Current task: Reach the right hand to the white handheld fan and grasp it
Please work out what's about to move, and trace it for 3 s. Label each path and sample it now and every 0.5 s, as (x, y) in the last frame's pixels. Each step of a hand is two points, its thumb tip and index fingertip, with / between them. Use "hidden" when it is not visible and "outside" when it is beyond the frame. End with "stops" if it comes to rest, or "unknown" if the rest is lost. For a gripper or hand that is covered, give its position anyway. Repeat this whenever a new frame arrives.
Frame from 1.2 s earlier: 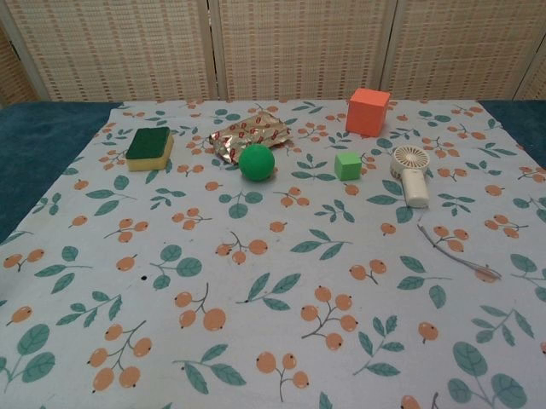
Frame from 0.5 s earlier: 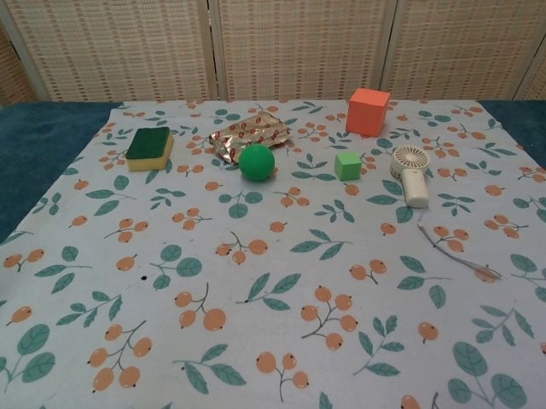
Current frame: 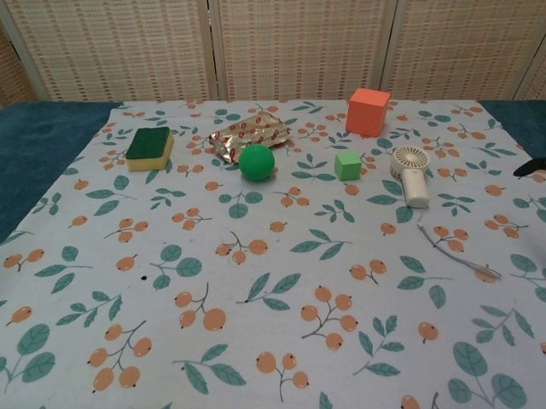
right robot hand: (544, 206)/(514, 174) (482, 196)/(445, 173) (457, 192)/(425, 170) (447, 188)/(416, 167) (445, 186)/(416, 166) (442, 188)/(415, 168) (441, 193)/(414, 170)

